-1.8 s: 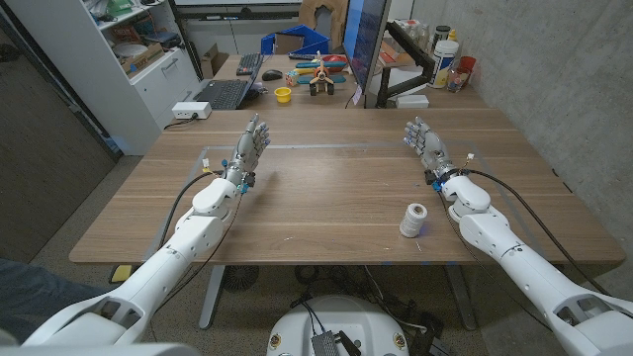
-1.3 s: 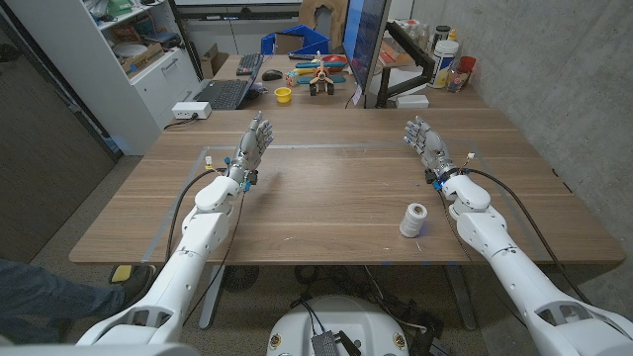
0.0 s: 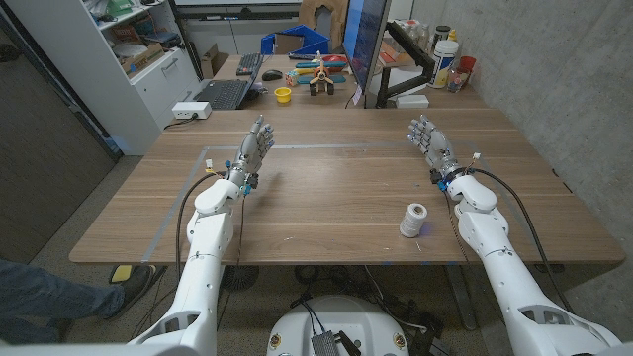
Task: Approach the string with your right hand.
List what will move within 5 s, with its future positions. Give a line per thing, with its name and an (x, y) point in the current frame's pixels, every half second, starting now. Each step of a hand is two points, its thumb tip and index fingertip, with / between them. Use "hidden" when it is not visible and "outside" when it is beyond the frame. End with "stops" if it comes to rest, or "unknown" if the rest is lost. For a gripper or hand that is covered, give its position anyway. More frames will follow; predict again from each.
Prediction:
right robot hand: (426, 127)/(422, 116) (430, 125)/(426, 114) (433, 124)/(431, 113) (436, 124)/(434, 113) (438, 124)/(437, 113) (441, 124)/(440, 113) (445, 124)/(445, 113) (452, 126)/(452, 114) (457, 128)/(456, 117) (460, 131)/(458, 120) (462, 135)/(459, 124)

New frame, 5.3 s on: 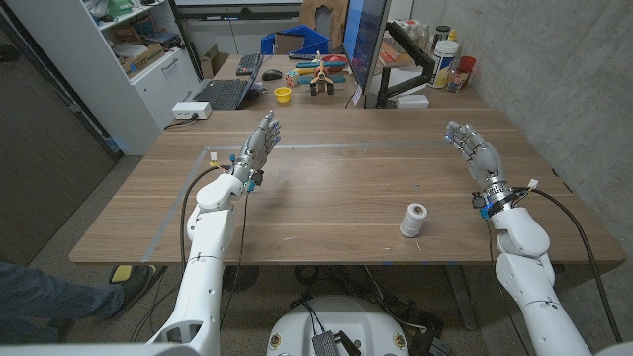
left robot hand: (266, 119)/(272, 111) (267, 118)/(273, 111) (268, 118)/(274, 111) (270, 119)/(276, 112) (272, 118)/(277, 111) (273, 118)/(278, 111) (274, 119)/(279, 112) (274, 119)/(279, 113) (275, 120)/(281, 114) stops
right robot hand: (463, 136)/(459, 126) (463, 138)/(458, 128) (462, 139)/(456, 129) (462, 140)/(453, 129) (462, 140)/(452, 129) (460, 141)/(450, 129) (459, 142)/(447, 130) (457, 144)/(444, 133) (455, 147)/(441, 137) stops

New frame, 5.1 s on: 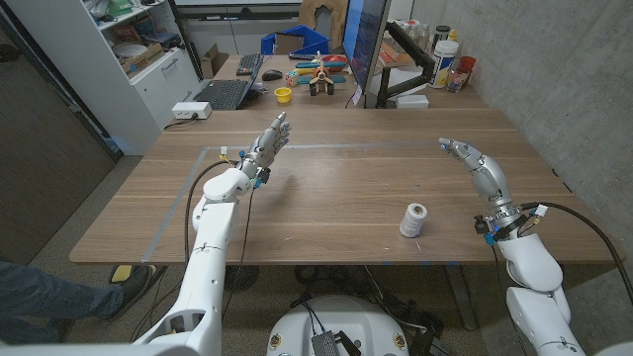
right robot hand: (454, 149)/(439, 139) (452, 151)/(437, 141) (449, 153)/(435, 143) (445, 157)/(430, 147) (438, 160)/(424, 151) (431, 163)/(419, 153) (426, 167)/(415, 156) (421, 170)/(411, 157) (416, 173)/(408, 159) (411, 177)/(403, 163) (406, 182)/(400, 167)

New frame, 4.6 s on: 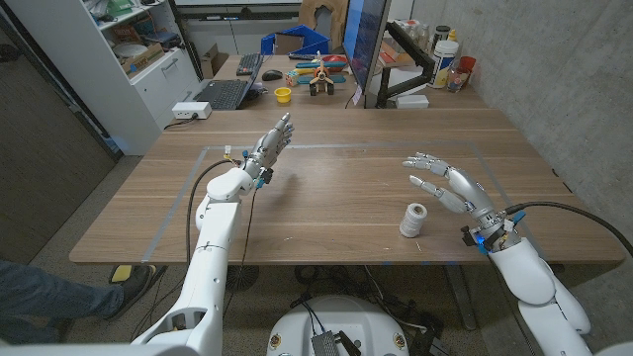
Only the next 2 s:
right robot hand: (409, 178)/(403, 164) (406, 182)/(399, 168) (402, 187)/(396, 172) (397, 190)/(392, 175) (394, 193)/(390, 178)

